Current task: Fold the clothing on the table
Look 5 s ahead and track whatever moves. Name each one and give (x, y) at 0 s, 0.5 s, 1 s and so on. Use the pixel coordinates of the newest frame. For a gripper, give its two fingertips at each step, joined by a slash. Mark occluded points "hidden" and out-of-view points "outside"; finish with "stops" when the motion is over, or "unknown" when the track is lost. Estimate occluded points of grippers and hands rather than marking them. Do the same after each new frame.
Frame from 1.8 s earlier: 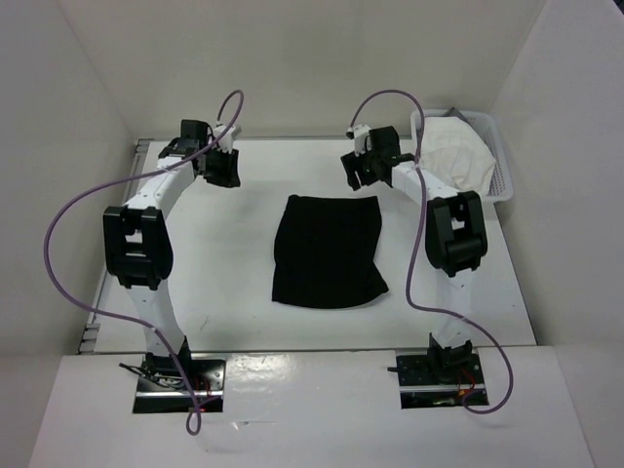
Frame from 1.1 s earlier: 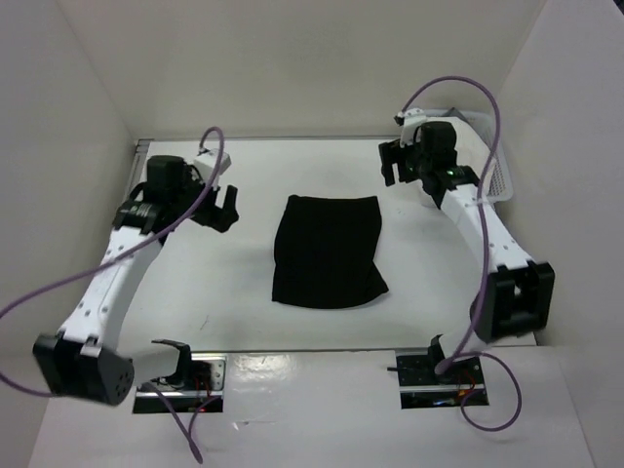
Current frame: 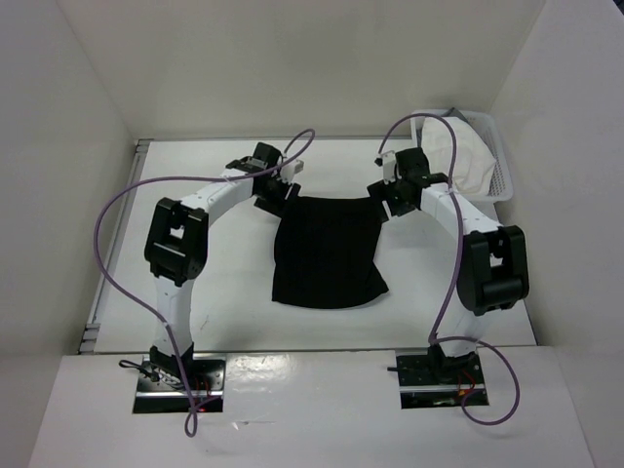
black skirt: (328, 254) (328, 254) (328, 254) (328, 254) (300, 187) (314, 201) (305, 204) (316, 212) (332, 230) (319, 240) (316, 242)
robot's left gripper: (275, 213)/(291, 220) (283, 195)/(299, 201) (288, 197)/(300, 202) (293, 206)/(295, 207) (315, 134)/(315, 134) (348, 157)/(348, 158) (298, 130)/(299, 131) (316, 153)/(317, 154) (322, 176)/(323, 178) (322, 193)/(322, 195) (324, 192)/(324, 194)
robot's right gripper: (380, 217)/(403, 207) (388, 216)/(413, 206) (393, 213)/(417, 204) (393, 213)/(418, 204) (393, 213)/(418, 204) (398, 214)/(423, 205) (400, 211)/(426, 204) (381, 210)/(402, 203) (394, 207)/(413, 202) (378, 224)/(390, 219) (360, 225)/(366, 218)

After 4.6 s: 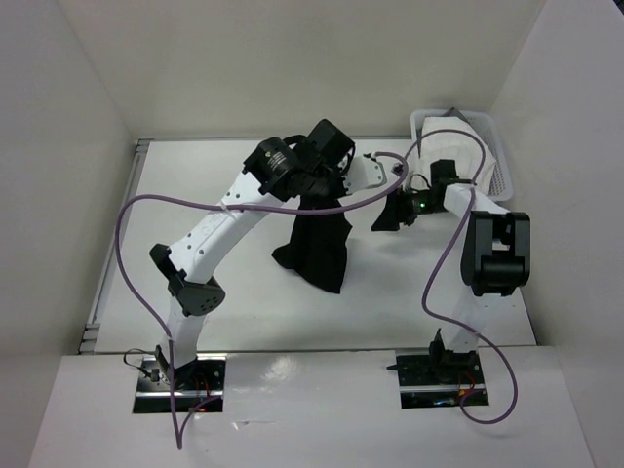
black skirt: (317, 241) (316, 243) (316, 244) (316, 244) (316, 243) (317, 227) (300, 200) (297, 199) (303, 219) (314, 237) (312, 236)
robot's left gripper: (323, 193)/(323, 195) (324, 192)/(324, 194) (326, 193)/(326, 195) (327, 195)/(328, 197) (326, 194)/(327, 196) (322, 171)/(323, 173) (262, 138)/(262, 138) (255, 184)/(255, 184) (248, 192)/(249, 192) (258, 209)/(258, 209) (256, 207)/(256, 208)
robot's right gripper: (372, 228)/(381, 222) (358, 226)/(363, 219) (346, 229)/(347, 220) (341, 233)/(341, 226) (339, 227)/(339, 227) (350, 192)/(350, 192) (372, 165)/(372, 165) (387, 167)/(387, 167) (387, 191)/(387, 191) (387, 208)/(387, 208) (387, 201)/(387, 201)

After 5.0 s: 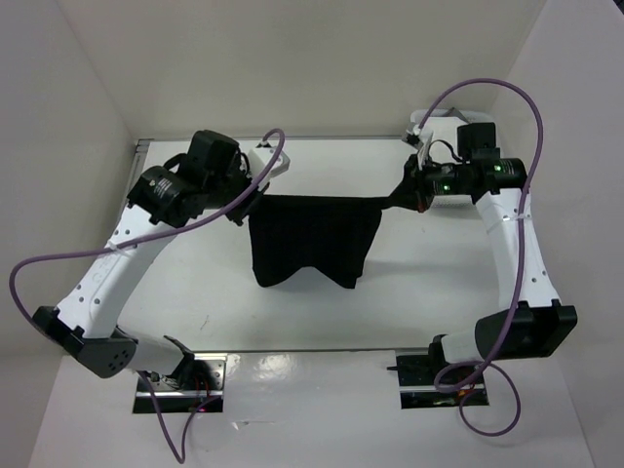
black skirt: (312, 236) (363, 213) (368, 205) (333, 221) (311, 243) (307, 257) (307, 257) (307, 257) (306, 255) (301, 252) (284, 252)
robot's left gripper: (256, 207)/(256, 207) (209, 163)/(210, 163) (215, 181)/(218, 182) (206, 195)/(216, 198) (214, 223)/(227, 230) (226, 234)/(247, 255) (259, 245)/(274, 271) (261, 235)/(275, 259) (266, 245)/(266, 245) (255, 216)/(255, 216) (240, 220)/(240, 220)
robot's right gripper: (386, 201)/(386, 201) (396, 156)/(396, 156) (353, 159)/(353, 159) (315, 189)/(315, 189) (310, 194)/(310, 194) (308, 199)/(308, 199) (307, 198)/(307, 198) (308, 198)/(308, 198) (309, 197)/(309, 197) (314, 193)/(314, 193) (320, 195)/(320, 195)

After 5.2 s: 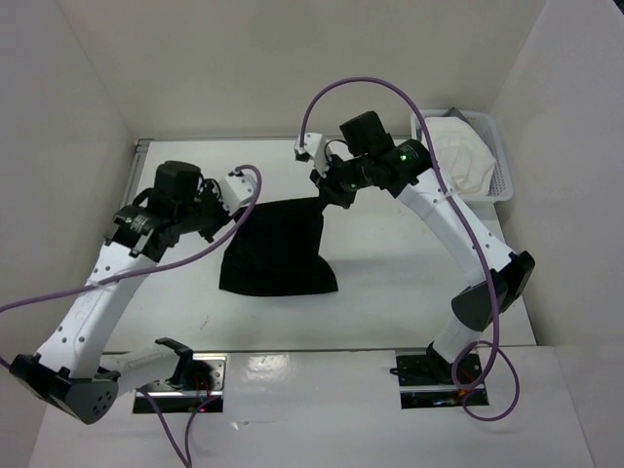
black skirt: (277, 252) (269, 252) (285, 241) (269, 244) (206, 265) (209, 255) (223, 249) stops
robot's left gripper: (230, 218)/(230, 218) (219, 222)/(219, 222) (230, 213)/(230, 213) (230, 205)/(230, 205) (194, 221)/(194, 221) (196, 191)/(202, 193) (171, 156)/(206, 161) (197, 213)/(226, 215) (176, 224)/(208, 226) (155, 238)/(189, 238) (164, 241)/(195, 242)
robot's right gripper: (320, 201)/(320, 201) (318, 204)/(318, 204) (335, 189)/(335, 189) (387, 190)/(387, 190) (425, 194)/(425, 194) (422, 167)/(436, 165) (417, 133)/(451, 133) (375, 197)/(405, 189) (340, 196)/(363, 184) (271, 217)/(290, 203) (256, 234)/(275, 220)

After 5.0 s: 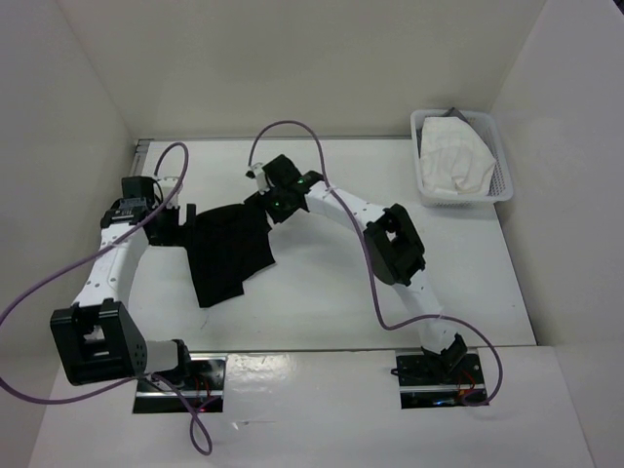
black skirt: (226, 249) (229, 250) (264, 251) (289, 252) (292, 252) (296, 251) (296, 251) (296, 251) (295, 252) (285, 250) (285, 260)
robot's left gripper: (163, 241)/(195, 242) (171, 234)/(201, 235) (181, 232)/(210, 235) (221, 228)/(247, 239) (258, 198)/(276, 209) (287, 210)/(299, 223) (288, 199)/(300, 214) (297, 199)/(304, 209) (298, 212)/(299, 213) (274, 215)/(274, 215) (271, 225)/(271, 225)
robot's right gripper: (259, 232)/(278, 217) (249, 257)/(266, 241) (286, 253)/(302, 233) (334, 242)/(349, 219) (389, 216)/(412, 200) (394, 229)/(416, 215) (396, 229)/(418, 216) (397, 230)/(420, 217) (394, 228)/(416, 216) (373, 215)/(390, 210) (335, 214)/(353, 211)

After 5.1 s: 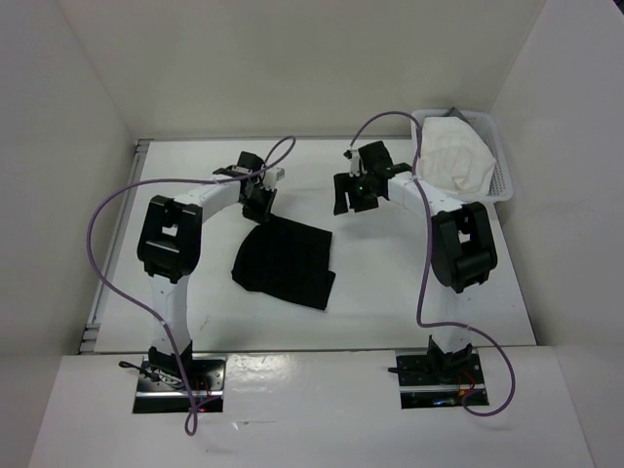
black skirt: (286, 261) (287, 259) (284, 249) (280, 244) (279, 244) (284, 229) (289, 189) (290, 204) (289, 233) (286, 236) (276, 195)
robot's left gripper: (269, 226)/(269, 226) (270, 224)/(270, 224) (262, 214)/(262, 214) (256, 212)/(256, 212) (256, 213)/(256, 213) (255, 199)/(255, 199) (256, 162)/(256, 162) (239, 162)/(239, 162) (246, 210)/(246, 210) (253, 191)/(253, 191) (242, 163)/(242, 163)
robot's right gripper: (335, 213)/(354, 210) (319, 227)/(337, 224) (313, 216)/(330, 213) (310, 218)/(325, 216) (309, 221)/(309, 221) (309, 195)/(309, 195) (316, 156)/(316, 156) (325, 155)/(325, 155) (321, 185)/(321, 185) (312, 186)/(312, 186) (306, 152)/(306, 152)

